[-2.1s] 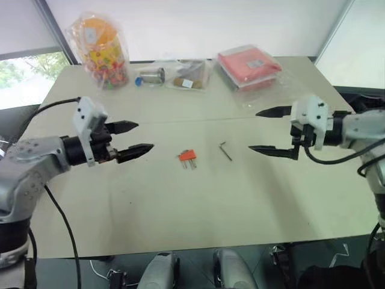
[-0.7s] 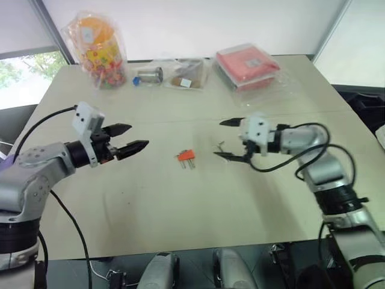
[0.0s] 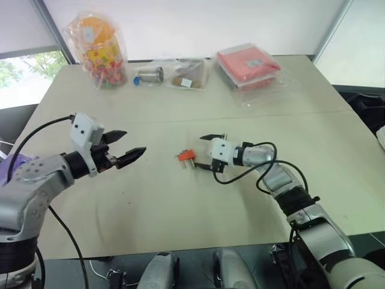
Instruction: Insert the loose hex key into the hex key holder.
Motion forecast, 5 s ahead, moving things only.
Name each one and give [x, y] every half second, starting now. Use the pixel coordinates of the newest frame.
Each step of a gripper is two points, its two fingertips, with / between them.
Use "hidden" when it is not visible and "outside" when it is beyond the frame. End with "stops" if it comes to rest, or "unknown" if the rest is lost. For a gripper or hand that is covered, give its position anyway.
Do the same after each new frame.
orange hex key holder with keys: [188, 157] [185, 157] [183, 158] [181, 157] [179, 148] [179, 113] [170, 111] [170, 113] [171, 116] stops
left gripper: [128, 132]/[147, 148] [127, 132]/[147, 148] [127, 132]/[147, 147] [126, 133]/[147, 148] [131, 127]/[152, 142] [157, 105]/[173, 121] [167, 100]/[181, 115] [171, 104]/[183, 110] [179, 107]/[184, 110] [176, 108]/[181, 111] [176, 108]/[181, 112]
right gripper: [199, 138]/[193, 164] [196, 138]/[190, 163] [191, 143]/[187, 166] [188, 144]/[184, 164] [184, 140]/[183, 151] [184, 104]/[185, 117] [177, 101]/[178, 115] [177, 103]/[178, 117] [179, 104]/[180, 118] [192, 96]/[188, 126] [218, 125]/[202, 143]

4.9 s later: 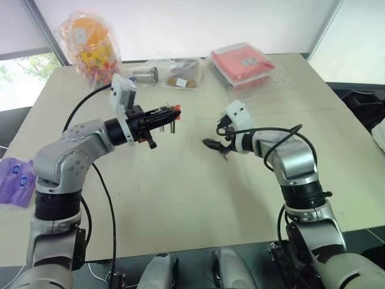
orange hex key holder with keys: [169, 116] [169, 117] [168, 120] [170, 117] [171, 114] [171, 107] [170, 105] [171, 105] [172, 106] stops
L-shaped metal hex key: [220, 151] [220, 151] [220, 151] [210, 110] [200, 70] [183, 57] [180, 71] stops
left gripper: [176, 108]/[181, 111] [176, 108]/[181, 112] [175, 112]/[181, 116] [176, 109]/[182, 113] [176, 106]/[182, 110] [177, 98]/[183, 101] [175, 97]/[181, 101] [176, 97]/[182, 101] [178, 97]/[184, 101] stops
right gripper: [218, 123]/[202, 141] [220, 133]/[205, 153] [215, 135]/[203, 152] [207, 96]/[198, 108] [199, 58]/[193, 64] [182, 48]/[179, 51] [178, 61]/[175, 64] [175, 64]/[172, 67] stops

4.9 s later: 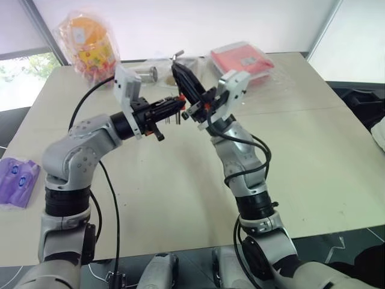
orange hex key holder with keys: [174, 107] [174, 106] [173, 105] [173, 105] [173, 105] [175, 107] [189, 118] [204, 128] [212, 142] [210, 150] [209, 158]
L-shaped metal hex key: [177, 73] [180, 72] [180, 72] [179, 71] [179, 73] [182, 82] [196, 104] [210, 127] [218, 143] [217, 151] [216, 159]
left gripper: [180, 98]/[186, 101] [179, 97]/[185, 101] [178, 97]/[184, 101] [178, 96]/[184, 100] [177, 96]/[183, 99] [180, 98]/[186, 102] [194, 109]/[199, 113] [208, 121]/[212, 124] [207, 132]/[214, 137] [191, 136]/[202, 146] [175, 141]/[190, 155]
right gripper: [174, 63]/[171, 66] [178, 62]/[175, 65] [177, 62]/[174, 65] [177, 62]/[174, 65] [177, 63]/[174, 66] [184, 70]/[180, 74] [221, 86]/[211, 93] [257, 102]/[243, 112] [267, 105]/[250, 116] [263, 106]/[246, 116] [259, 106]/[243, 117]

